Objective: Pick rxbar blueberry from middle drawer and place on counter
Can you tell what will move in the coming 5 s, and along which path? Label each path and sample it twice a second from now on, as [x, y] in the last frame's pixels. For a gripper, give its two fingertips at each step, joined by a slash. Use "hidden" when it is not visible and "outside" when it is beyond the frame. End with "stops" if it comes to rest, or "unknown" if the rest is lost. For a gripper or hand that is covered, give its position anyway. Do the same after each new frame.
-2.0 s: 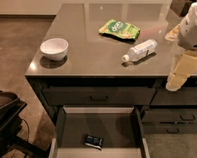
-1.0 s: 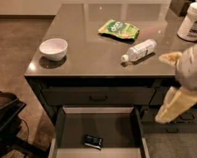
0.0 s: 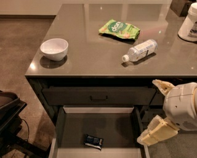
white gripper with yellow fingers: [153, 81]/[139, 141] [146, 93]/[131, 147] [138, 105]/[124, 154] [133, 114]/[118, 157] [127, 115]/[108, 156] [122, 112]/[99, 151] [120, 105]/[96, 138] [119, 109]/[96, 141] [119, 113]/[96, 141] [116, 114]/[94, 143] [111, 118]/[91, 146]

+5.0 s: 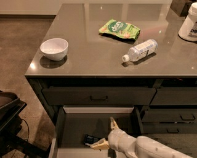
white gripper with yellow fingers: [111, 118]/[91, 146] [104, 118]/[86, 146] [102, 118]/[84, 147] [100, 119]/[84, 149] [98, 121]/[84, 150] [99, 122]/[86, 152] [98, 123]/[87, 152] [98, 124]/[87, 153] [98, 125]/[87, 155] [98, 128]/[85, 157] [98, 127]/[82, 156]

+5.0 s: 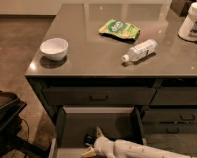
dark blue rxbar blueberry: [94, 142] [94, 142] [94, 142] [94, 142] [94, 142] [94, 142] [94, 142] [94, 141] [94, 141] [95, 140] [99, 135]
white gripper with yellow fingers: [98, 127]/[82, 156] [97, 127]/[82, 155] [97, 126]/[83, 155] [97, 126]/[83, 155] [96, 128]/[83, 155] [95, 129]/[83, 153] [93, 131]/[83, 150] [91, 134]/[85, 145] [90, 135]/[86, 144] [91, 134]/[87, 143] [95, 129]/[92, 139]

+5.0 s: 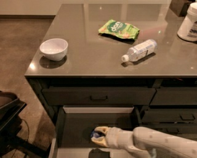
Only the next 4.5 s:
dark blue rxbar blueberry: [99, 135] [105, 133] [108, 123] [105, 110] [103, 100] [101, 88] [95, 70] [88, 60] [86, 51] [86, 52]
white gripper with yellow fingers: [95, 129]/[92, 139] [100, 126]/[97, 136] [103, 116]/[100, 128] [98, 103]/[97, 116] [95, 93]/[95, 107] [92, 82]/[92, 96] [85, 65]/[88, 77] [78, 56]/[82, 67] [76, 47]/[80, 58] [76, 48]/[80, 59]

